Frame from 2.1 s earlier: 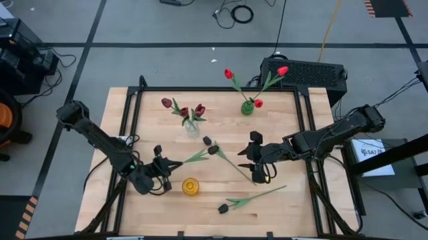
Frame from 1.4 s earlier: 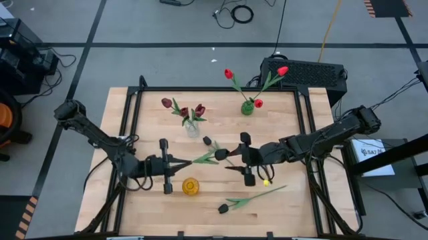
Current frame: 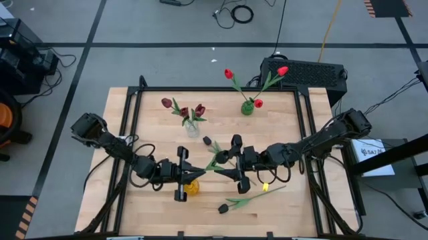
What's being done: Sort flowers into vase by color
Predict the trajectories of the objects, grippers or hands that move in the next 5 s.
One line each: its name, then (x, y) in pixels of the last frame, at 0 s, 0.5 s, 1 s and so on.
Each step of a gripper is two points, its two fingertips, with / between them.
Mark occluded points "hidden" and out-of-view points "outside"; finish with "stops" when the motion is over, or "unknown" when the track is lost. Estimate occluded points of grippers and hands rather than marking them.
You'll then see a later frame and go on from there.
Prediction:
black tulip: (213, 164) (215, 162) (218, 159) (218, 161) (215, 159) (213, 162) (208, 165) (189, 172) (182, 172) stops
robot's left gripper: (205, 172)/(205, 173) (208, 166)/(208, 168) (211, 164)/(211, 166) (212, 166)/(212, 169) (217, 162)/(219, 173) (216, 165)/(217, 172) (213, 168)/(213, 169) (193, 180)/(193, 181) (189, 173)/(189, 174) (191, 176)/(191, 176) (191, 174)/(192, 179)
robot's right gripper: (215, 170)/(214, 159) (214, 170)/(213, 158) (214, 167)/(213, 160) (213, 164)/(213, 163) (212, 163)/(212, 163) (211, 165)/(211, 164) (213, 171)/(212, 166) (227, 174)/(226, 160) (228, 174)/(226, 160) (228, 174)/(226, 160) (231, 175)/(229, 162)

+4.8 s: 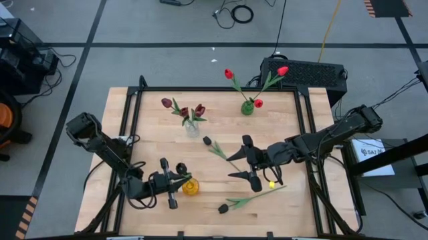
black tulip: (184, 175) (184, 171) (185, 167) stops
black tulip: (227, 160) (227, 160) (227, 160) (227, 160) (228, 160) (231, 160) (227, 165) (214, 175) (209, 174) (209, 173) (199, 174)
robot's left gripper: (192, 176)/(192, 177) (184, 174)/(186, 185) (165, 169)/(165, 183) (165, 165)/(166, 178) (168, 169)/(168, 182) (169, 171)/(170, 184) (167, 168)/(167, 183) (187, 168)/(187, 185) (204, 167)/(205, 184) (213, 164)/(213, 179) (201, 181)/(201, 182)
robot's right gripper: (228, 174)/(226, 161) (234, 175)/(233, 162) (231, 171)/(231, 159) (226, 164)/(228, 154) (226, 162)/(227, 159) (231, 161)/(231, 161) (236, 170)/(236, 170) (216, 175)/(216, 175) (211, 175)/(211, 175) (211, 175)/(211, 175) (214, 179)/(214, 174)

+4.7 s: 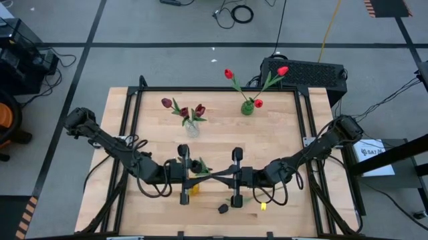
black tulip: (185, 165) (185, 165) (185, 165) (185, 165) (186, 165) (189, 165) (198, 164) (205, 162) stops
black tulip: (209, 173) (193, 174) (177, 174) (172, 176) (172, 180) (173, 180) (181, 175) (188, 172) (183, 173) stops
black tulip: (249, 199) (249, 199) (249, 199) (249, 199) (249, 199) (249, 199) (249, 199) (244, 201) (231, 202) (221, 188) (211, 183)
yellow glass vase: (191, 187) (191, 187) (191, 187) (191, 187) (191, 187) (192, 186) (196, 185) (201, 183) stops
robot's left gripper: (213, 169)/(213, 176) (189, 182)/(188, 183) (177, 178)/(177, 180) (178, 173)/(178, 175) (180, 179)/(180, 184) (173, 173)/(174, 184) (164, 189)/(163, 201) (159, 194)/(157, 206) (163, 188)/(163, 200) stops
robot's right gripper: (211, 175)/(211, 175) (223, 181)/(223, 172) (228, 179)/(228, 168) (228, 179)/(228, 168) (232, 185)/(231, 175) (253, 200)/(252, 191) (254, 203)/(252, 195) (251, 201)/(251, 200) (231, 204)/(231, 204) (215, 188)/(215, 188) (207, 183)/(207, 183)

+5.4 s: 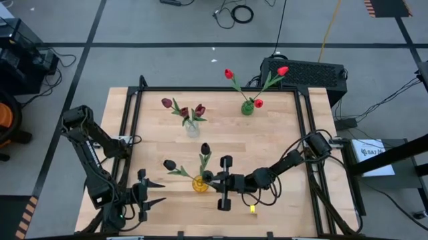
black tulip: (205, 179) (201, 179) (199, 180) (195, 185) (192, 190) stops
robot's left gripper: (165, 187)/(166, 199) (165, 187)/(166, 199) (165, 187)/(166, 199) (166, 186)/(167, 197) (170, 179)/(172, 190) (171, 174)/(171, 176) (180, 169)/(180, 169) (178, 160)/(178, 160) (173, 158)/(173, 158) (174, 153)/(174, 153) (174, 149)/(174, 149)
robot's right gripper: (203, 180)/(203, 180) (200, 179)/(200, 178) (199, 179)/(200, 173) (215, 196)/(217, 184) (259, 196)/(258, 188) (279, 173)/(279, 173) (277, 177)/(277, 177) (276, 173)/(276, 173) (275, 172)/(275, 172) (273, 170)/(273, 170) (270, 167)/(270, 167)

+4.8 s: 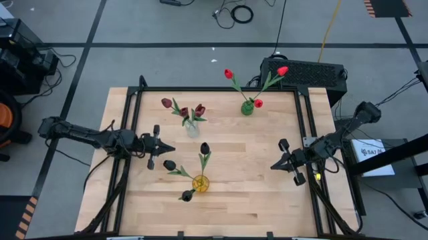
robot's left gripper: (175, 150)/(175, 150) (173, 150)/(173, 150) (172, 149)/(172, 149) (169, 148)/(169, 148) (169, 147)/(169, 147) (168, 143)/(168, 143) stops
robot's right gripper: (271, 168)/(271, 168) (269, 166)/(269, 166) (267, 163)/(267, 163) (267, 163)/(267, 163) (267, 163)/(267, 163) (267, 162)/(267, 162) (267, 162)/(267, 162) (269, 157)/(269, 157) (270, 151)/(270, 151) (269, 148)/(269, 148) (269, 147)/(269, 147)

